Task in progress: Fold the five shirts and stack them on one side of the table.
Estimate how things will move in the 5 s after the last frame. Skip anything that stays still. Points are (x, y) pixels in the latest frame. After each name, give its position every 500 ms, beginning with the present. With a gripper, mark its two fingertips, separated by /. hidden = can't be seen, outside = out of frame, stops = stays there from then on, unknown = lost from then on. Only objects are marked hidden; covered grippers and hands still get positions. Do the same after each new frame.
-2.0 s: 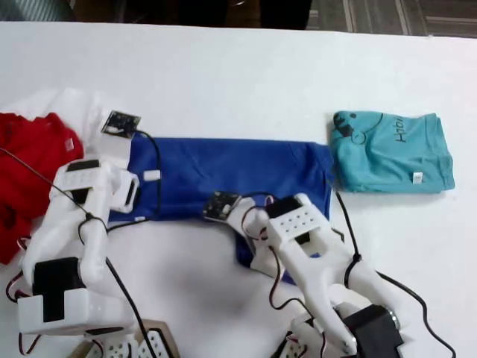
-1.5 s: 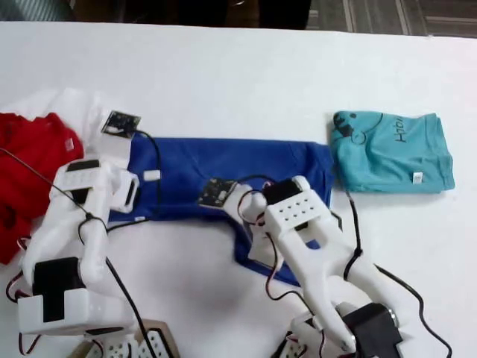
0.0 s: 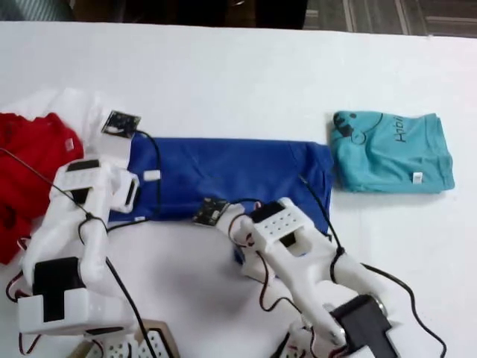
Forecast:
blue shirt: (224, 189) (224, 189) (220, 183) (218, 179) (217, 177) stops
right gripper: (262, 266)/(267, 262) (262, 254)/(268, 250) (271, 217)/(277, 213) (277, 187)/(283, 184) (280, 171)/(286, 168) (282, 155)/(288, 152) (276, 150)/(283, 147) (258, 163)/(268, 157) (259, 171)/(271, 164) (289, 173)/(301, 167) (311, 171)/(323, 165)

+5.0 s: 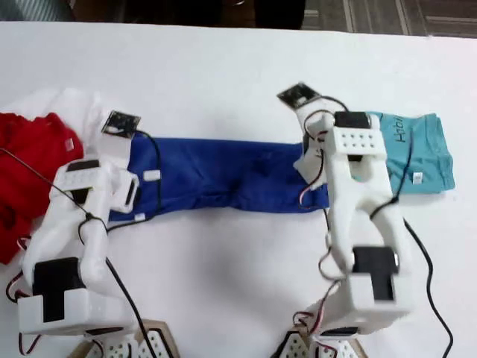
blue shirt: (215, 176) (215, 176) (215, 176) (215, 176) (215, 176) (221, 176) (232, 177) (244, 177) (252, 177) stops
left gripper: (122, 177)/(113, 176) (103, 155)/(89, 155) (119, 166)/(97, 169) (122, 169)/(104, 172) (124, 172)/(112, 174) (143, 168)/(137, 169) (192, 159)/(186, 158) (241, 150)/(234, 147) (269, 140)/(262, 136) (267, 129)/(256, 123) (265, 118)/(251, 111)
right gripper: (311, 171)/(323, 165) (311, 184)/(323, 178) (310, 191)/(322, 185) (311, 191)/(323, 185) (312, 202)/(324, 196) (317, 222)/(329, 217) (328, 230)/(340, 228) (338, 238)/(350, 238) (344, 243)/(356, 245) stops

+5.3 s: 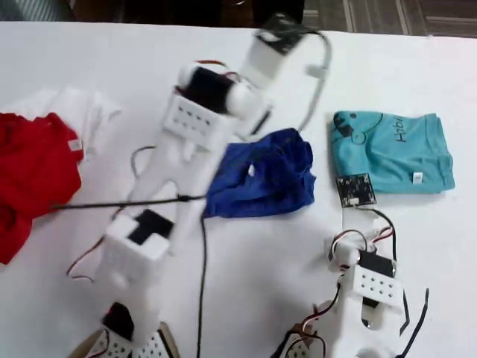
blue shirt: (256, 177) (256, 177) (256, 177) (256, 177) (256, 177) (256, 177) (256, 181) (256, 181) (257, 185) (258, 189) (258, 190)
left gripper: (264, 111)/(247, 103) (141, 118)/(125, 116) (75, 177)/(61, 178) (83, 221)/(70, 222) (83, 222)/(70, 223) (83, 222)/(70, 223) (83, 222)/(70, 223) (83, 222)/(70, 223) (83, 222)/(70, 223) (83, 222)/(70, 223) (83, 212)/(69, 214)
right gripper: (344, 243)/(356, 245) (343, 234)/(355, 235) (323, 200)/(335, 198) (276, 157)/(290, 151) (237, 133)/(252, 125) (233, 147)/(251, 138) (237, 157)/(253, 150) (241, 162)/(249, 158) (263, 178)/(270, 174) (273, 175)/(282, 171) (275, 169)/(285, 164)

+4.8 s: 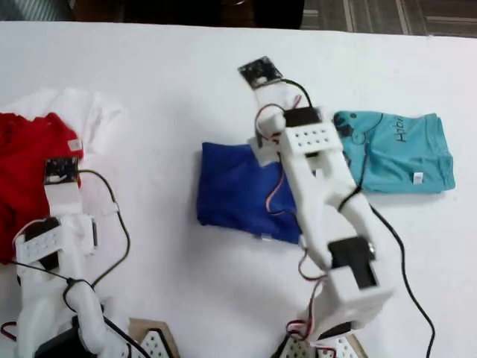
blue shirt: (258, 189) (261, 192) (271, 198) (270, 197) (267, 196) (263, 195) (259, 193) (256, 191) (242, 182) (232, 176) (229, 176)
left gripper: (83, 222)/(70, 223) (96, 193)/(82, 194) (169, 153)/(152, 150) (237, 150)/(220, 143) (224, 152)/(212, 147) (218, 155)/(209, 151) (222, 157)/(214, 154) (225, 160)/(219, 157) (207, 152)/(201, 149) (191, 145)/(184, 143) (181, 138)/(172, 136)
right gripper: (268, 152)/(280, 147) (286, 186)/(294, 182) (306, 197)/(314, 193) (307, 227)/(319, 222) (309, 234)/(321, 230) (311, 237)/(323, 234) (312, 233)/(324, 231) (313, 230)/(325, 227) (307, 216)/(319, 213) (286, 200)/(299, 195) (270, 198)/(283, 192)

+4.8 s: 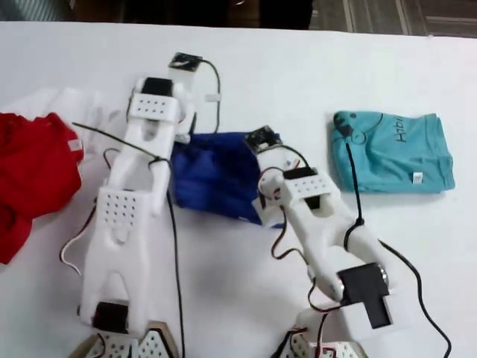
blue shirt: (229, 176) (230, 176) (232, 177) (232, 177) (232, 176) (232, 174) (234, 170) stops
left gripper: (184, 142)/(177, 141) (177, 130)/(165, 129) (161, 124)/(146, 124) (114, 139)/(100, 141) (101, 143)/(87, 146) (91, 146)/(78, 149) (91, 146)/(78, 149) (91, 146)/(78, 149) (94, 145)/(80, 148) (137, 134)/(121, 134) (191, 136)/(174, 133)
right gripper: (269, 205)/(282, 198) (272, 189)/(285, 182) (266, 179)/(278, 172) (233, 190)/(244, 181) (244, 170)/(253, 163) (254, 149)/(261, 145) (259, 131)/(267, 127) (264, 128)/(272, 124) (267, 132)/(276, 128) (261, 127)/(274, 121) (263, 182)/(276, 175)

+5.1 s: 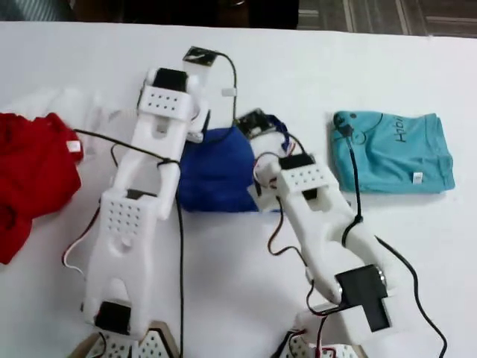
blue shirt: (236, 168) (235, 167) (235, 166) (235, 166) (235, 166) (235, 166) (235, 166) (235, 167) (234, 170) (229, 173) (226, 173)
left gripper: (202, 136)/(184, 133) (189, 146)/(180, 143) (177, 122)/(162, 120) (152, 138)/(138, 136) (132, 157)/(118, 156) (126, 167)/(112, 165) (117, 172)/(103, 171) (112, 173)/(97, 171) (110, 173)/(96, 172) (110, 173)/(95, 172) (104, 170)/(90, 170)
right gripper: (264, 193)/(277, 186) (278, 196)/(289, 189) (279, 175)/(291, 169) (271, 149)/(284, 144) (264, 134)/(278, 129) (261, 141)/(275, 137) (248, 153)/(264, 148) (242, 166)/(259, 160) (241, 172)/(256, 165) (229, 176)/(242, 169) (229, 175)/(238, 169)

